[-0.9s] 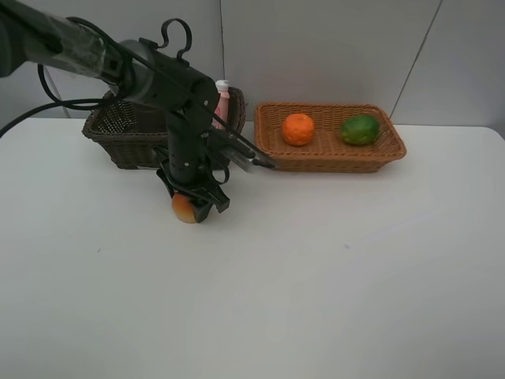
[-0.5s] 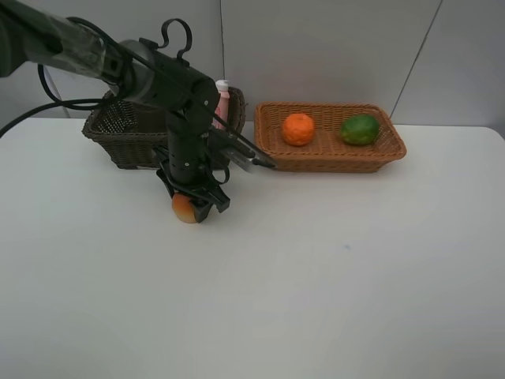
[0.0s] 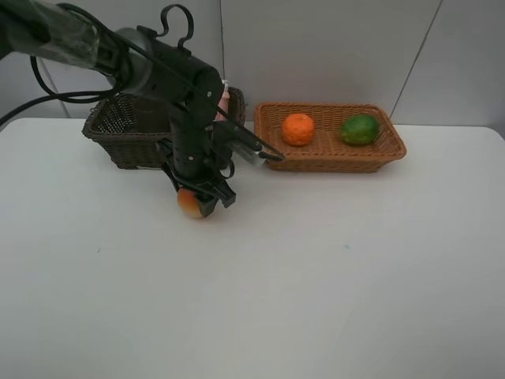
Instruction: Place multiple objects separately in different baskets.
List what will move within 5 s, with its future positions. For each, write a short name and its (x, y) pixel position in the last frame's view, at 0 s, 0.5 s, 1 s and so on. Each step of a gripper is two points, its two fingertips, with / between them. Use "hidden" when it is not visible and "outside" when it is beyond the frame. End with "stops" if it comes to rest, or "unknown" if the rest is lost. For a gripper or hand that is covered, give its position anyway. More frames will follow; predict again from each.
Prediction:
peach: (193, 202) (223, 169) (280, 98) (302, 97) (311, 110) (312, 122) (313, 134) (314, 143) stops
black robot gripper: (205, 216)/(182, 197) (238, 183)/(212, 162) (295, 108)/(270, 94) (316, 107)/(292, 96) (324, 116)/(302, 107) (325, 119)/(304, 110) (326, 122)/(305, 113) (331, 125)/(312, 115) (326, 98)/(307, 84) outside outside

